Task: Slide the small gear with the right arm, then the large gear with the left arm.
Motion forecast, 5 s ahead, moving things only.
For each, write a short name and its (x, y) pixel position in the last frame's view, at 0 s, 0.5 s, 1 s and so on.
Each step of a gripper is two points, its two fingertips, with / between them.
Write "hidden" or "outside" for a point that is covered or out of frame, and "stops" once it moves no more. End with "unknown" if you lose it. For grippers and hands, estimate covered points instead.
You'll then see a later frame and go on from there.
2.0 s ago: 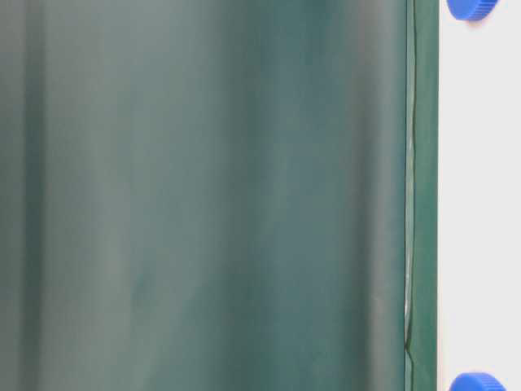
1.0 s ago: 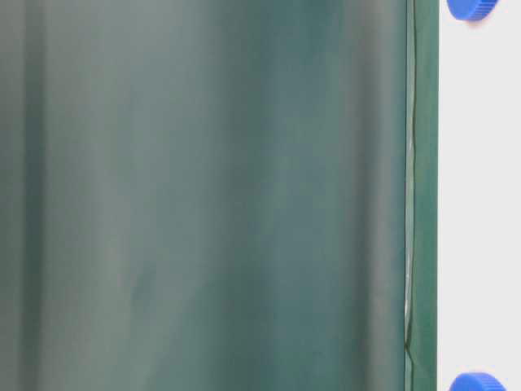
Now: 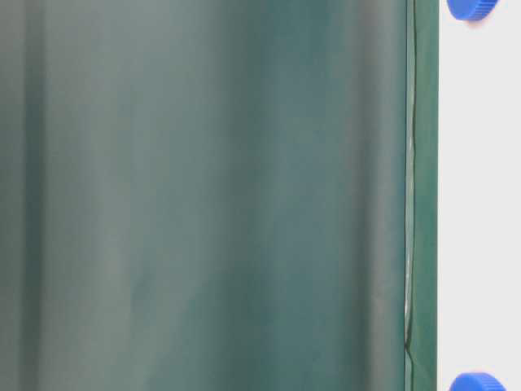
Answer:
small blue gear: (471, 7) (471, 7) (471, 10) (471, 14) (471, 26) (471, 41) (471, 56) (481, 235) (490, 320) (490, 271) (488, 214)
right gripper: outside outside outside outside outside outside (448, 62)/(450, 55) (455, 240)/(457, 233) (461, 327)/(465, 321) (461, 278)/(465, 271) (461, 220)/(465, 214)

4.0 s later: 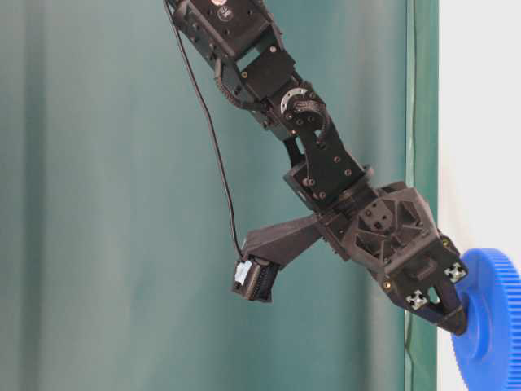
small blue gear: (491, 324) (490, 268) (488, 211) (487, 154) (482, 87) (477, 21) (475, 7) stops
right gripper: (462, 332)/(466, 326) (461, 275)/(465, 268) (461, 217)/(465, 210) (461, 160)/(464, 154) outside outside outside outside outside outside outside

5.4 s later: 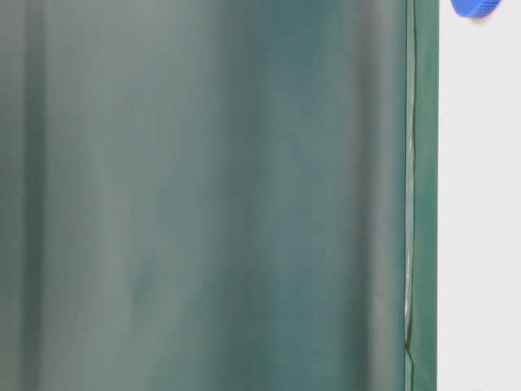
large blue gear: hidden hidden hidden hidden hidden hidden hidden (482, 379) (481, 279) (480, 138) (484, 80)
left gripper: outside outside outside outside outside outside outside outside outside (456, 135)/(456, 142) (457, 75)/(458, 83)

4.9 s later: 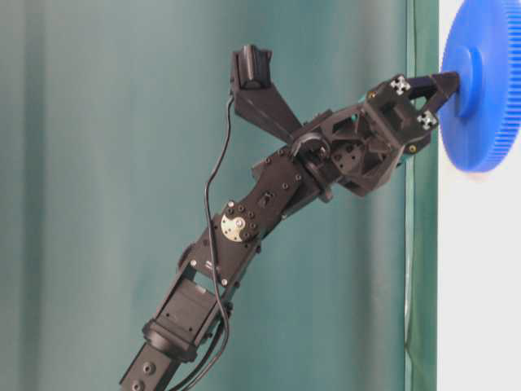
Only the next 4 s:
large blue gear: (484, 81) (484, 79) (488, 232) (484, 357) (480, 386) stops
left gripper: (457, 75)/(458, 83) (457, 73)/(458, 81) (462, 227)/(463, 234) outside outside outside outside outside outside

